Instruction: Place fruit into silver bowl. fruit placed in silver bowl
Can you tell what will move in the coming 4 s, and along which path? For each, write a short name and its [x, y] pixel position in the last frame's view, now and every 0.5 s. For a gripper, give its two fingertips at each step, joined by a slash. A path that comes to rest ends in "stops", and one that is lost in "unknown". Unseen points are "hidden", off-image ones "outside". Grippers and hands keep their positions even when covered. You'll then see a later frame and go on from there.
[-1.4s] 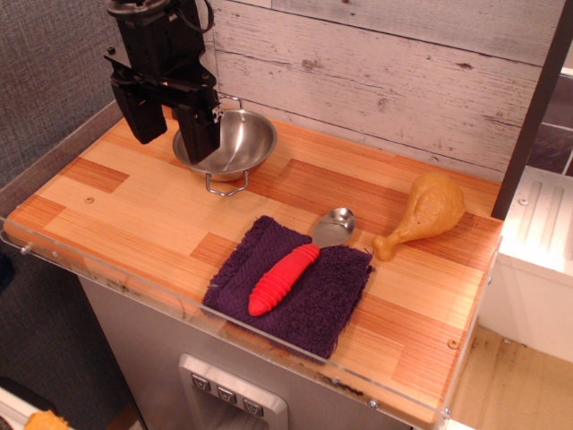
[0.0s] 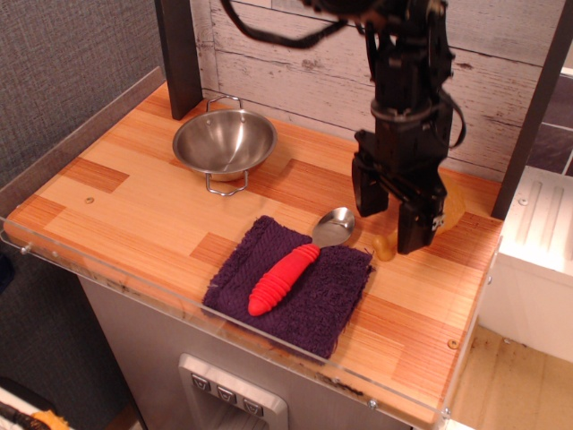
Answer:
orange toy chicken drumstick: [427, 211] [445, 208] [430, 213] [294, 105] [209, 88] [203, 120] [219, 141] [216, 143] [212, 143]
black robot gripper: [372, 211]/[415, 247] [392, 226]/[414, 246] [377, 233]/[394, 249] [257, 131]/[279, 142] [173, 113]/[197, 122] [168, 139]/[190, 148] [182, 146]/[207, 154] [151, 125]/[196, 139] [117, 128]/[165, 149]

